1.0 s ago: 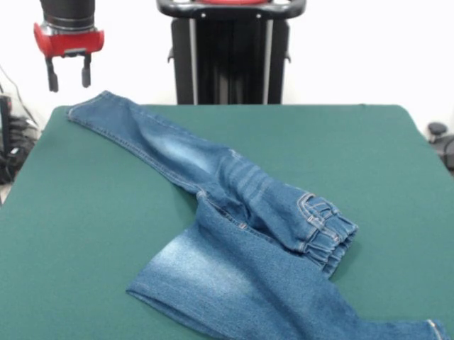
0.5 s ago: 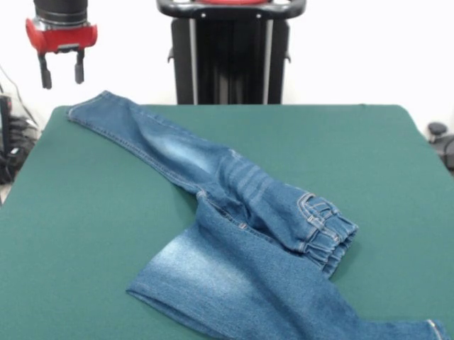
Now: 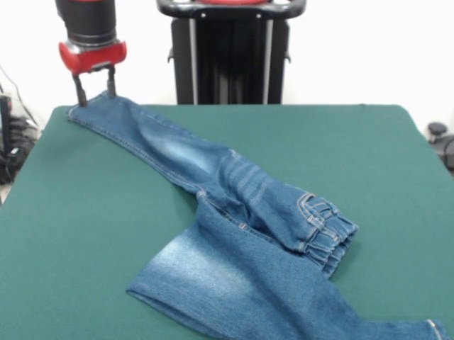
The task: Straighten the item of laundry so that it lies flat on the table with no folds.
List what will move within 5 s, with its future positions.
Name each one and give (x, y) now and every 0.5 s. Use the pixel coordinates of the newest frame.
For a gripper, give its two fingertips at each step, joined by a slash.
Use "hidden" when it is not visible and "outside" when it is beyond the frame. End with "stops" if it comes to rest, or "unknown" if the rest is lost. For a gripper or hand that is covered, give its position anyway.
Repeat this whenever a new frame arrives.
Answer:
gripper: (109, 98)/(88, 104) (139, 107)/(120, 115) (160, 111)/(141, 119) (186, 125)/(168, 134) (194, 134)/(194, 134) (197, 133)/(197, 133) (206, 135)/(206, 135) (214, 141)/(214, 141) (209, 140)/(209, 140) (214, 147)/(214, 147) (215, 150)/(215, 150)

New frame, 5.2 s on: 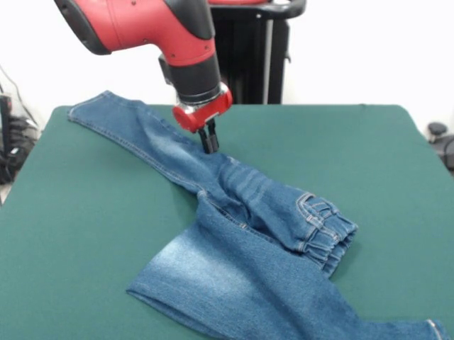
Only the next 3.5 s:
gripper: (215, 150)/(215, 150) (215, 150)/(215, 150) (218, 142)/(218, 142) (222, 135)/(222, 135) (236, 122)/(236, 122) (246, 93)/(246, 93) (234, 95)/(234, 95) (228, 98)/(228, 98)

